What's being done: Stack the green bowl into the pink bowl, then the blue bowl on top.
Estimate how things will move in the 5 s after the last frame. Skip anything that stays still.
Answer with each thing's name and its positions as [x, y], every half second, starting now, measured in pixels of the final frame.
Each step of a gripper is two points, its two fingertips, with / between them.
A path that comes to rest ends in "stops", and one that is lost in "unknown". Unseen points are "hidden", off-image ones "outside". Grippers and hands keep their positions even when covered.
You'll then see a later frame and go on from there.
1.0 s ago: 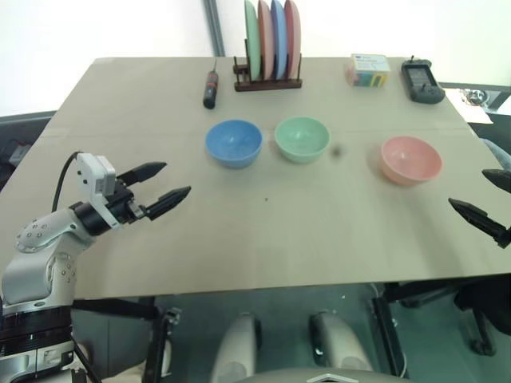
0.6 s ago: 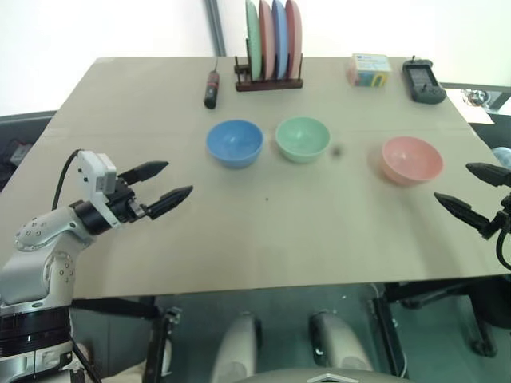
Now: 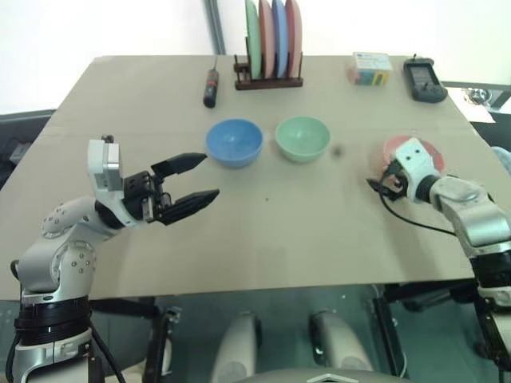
pink bowl: [413, 160] [410, 155] [290, 196] [276, 195] [271, 195] [271, 195] [271, 195] [274, 195] [274, 195] [277, 195] [278, 195]
green bowl: [302, 140] [301, 139] [301, 139] [301, 139] [293, 138] [306, 132] [290, 140] [281, 172] [273, 192] [275, 191] [278, 191]
blue bowl: [234, 144] [234, 144] [234, 144] [234, 144] [225, 144] [225, 144] [228, 144] [233, 143] [230, 142] [235, 135] [257, 129]
left gripper: [208, 156]/[220, 191] [200, 164]/[215, 197] [200, 164]/[215, 198] [196, 168]/[210, 201] [185, 174]/[202, 207] [168, 181]/[190, 214] [175, 185]/[199, 212] [178, 160]/[200, 183] [206, 147]/[218, 165] [237, 147]/[240, 160] [260, 145]/[263, 157]
right gripper: [389, 162]/[366, 180] [391, 162]/[383, 172] [289, 212]/[277, 223] [285, 184]/[279, 221] [311, 137]/[308, 171] [307, 153]/[306, 164] [296, 163]/[287, 176] [301, 146]/[290, 180] [317, 129]/[298, 172] [342, 133]/[317, 172] [371, 155]/[345, 194]

